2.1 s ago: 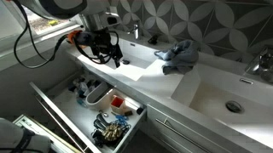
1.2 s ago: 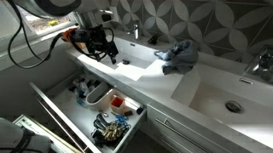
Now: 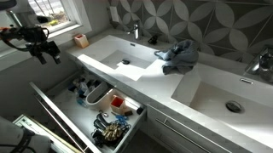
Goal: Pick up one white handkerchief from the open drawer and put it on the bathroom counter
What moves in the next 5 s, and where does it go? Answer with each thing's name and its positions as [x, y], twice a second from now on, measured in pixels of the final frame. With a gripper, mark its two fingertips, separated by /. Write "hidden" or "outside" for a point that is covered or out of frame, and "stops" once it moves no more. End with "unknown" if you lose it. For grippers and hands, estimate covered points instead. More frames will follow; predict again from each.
gripper: [59, 63]/[46, 64] [62, 62]/[47, 64] [63, 72]/[48, 76] [70, 79]/[56, 83] [72, 82]/[59, 87] [76, 80]/[63, 86] [83, 78]/[72, 84] [85, 81]/[75, 87] [86, 84]/[81, 87] [85, 85]/[82, 87] [84, 85]/[83, 85]

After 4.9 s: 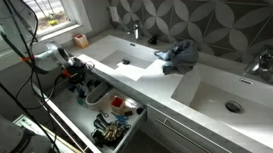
white handkerchief: [84, 88] [84, 86] [83, 82] [82, 82] [86, 75] [95, 63] [96, 60] [110, 58] [131, 64] [148, 74] [155, 83]
gripper: [84, 86]/[83, 86] [83, 82]/[83, 83] [81, 78]/[81, 78] [80, 78]/[80, 78] [83, 70]/[83, 70] [92, 56]/[92, 56] [92, 54]/[92, 55] [107, 52]/[106, 53] [130, 56]/[130, 56] [149, 68]/[148, 68] [156, 76]/[156, 76]

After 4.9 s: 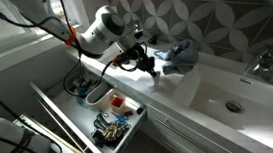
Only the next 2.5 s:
gripper: [155, 75]/[154, 75] [160, 78]/[158, 79] [157, 69]/[149, 70] [127, 61]/[114, 62] [90, 59]/[77, 57] [78, 54]/[67, 52]

